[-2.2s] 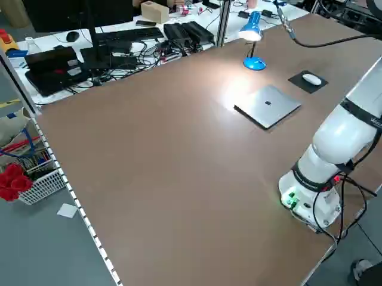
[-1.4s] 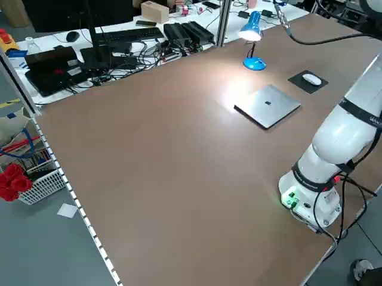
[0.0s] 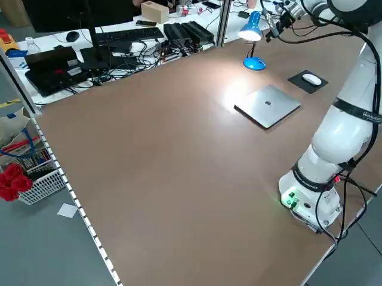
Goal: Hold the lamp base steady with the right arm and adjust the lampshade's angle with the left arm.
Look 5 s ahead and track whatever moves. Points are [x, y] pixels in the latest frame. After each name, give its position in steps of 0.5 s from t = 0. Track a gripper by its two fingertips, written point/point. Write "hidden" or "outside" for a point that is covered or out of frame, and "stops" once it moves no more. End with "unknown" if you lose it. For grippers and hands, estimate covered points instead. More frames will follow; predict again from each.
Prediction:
right gripper: [264, 38]/[268, 42] [251, 48]/[256, 53] [249, 52]/[254, 56] stops

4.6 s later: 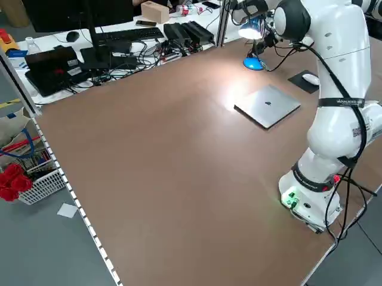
blue lampshade: [251, 28] [251, 28] [251, 28] [251, 27] [252, 27] [252, 27] [254, 28] [255, 28] [257, 28] stops

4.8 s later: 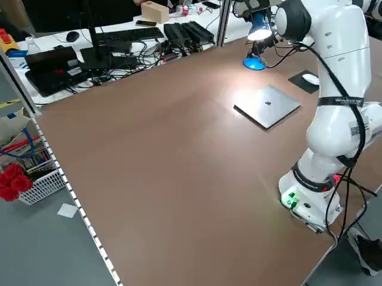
right gripper: [250, 54]/[252, 57] [250, 54]/[252, 57] [250, 54]/[252, 57] [250, 54]/[252, 57] [250, 54]/[252, 57] [250, 54]/[251, 57] [249, 54]/[251, 57] [250, 53]/[253, 56] [253, 51]/[256, 56] [256, 50]/[259, 55] [274, 40]/[277, 44]

